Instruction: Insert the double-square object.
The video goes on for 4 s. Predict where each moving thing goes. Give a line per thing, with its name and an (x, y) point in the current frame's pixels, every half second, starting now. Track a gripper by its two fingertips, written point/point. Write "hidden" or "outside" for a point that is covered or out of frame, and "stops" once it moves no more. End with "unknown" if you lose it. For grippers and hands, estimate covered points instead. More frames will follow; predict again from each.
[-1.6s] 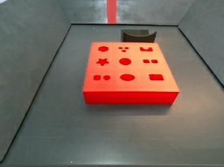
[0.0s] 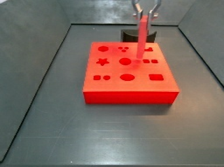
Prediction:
red double-square peg: (142, 37) (147, 36) (147, 39) (151, 41) (154, 42) (157, 44) (153, 45) (152, 50) (149, 60)
gripper: (151, 29)/(136, 28) (155, 29)/(142, 26) (154, 33)/(144, 28) (158, 35)/(151, 30) (157, 37)/(154, 31) (159, 40)/(157, 34) (157, 41)/(154, 34) (154, 49)/(151, 41) (152, 58)/(149, 51)

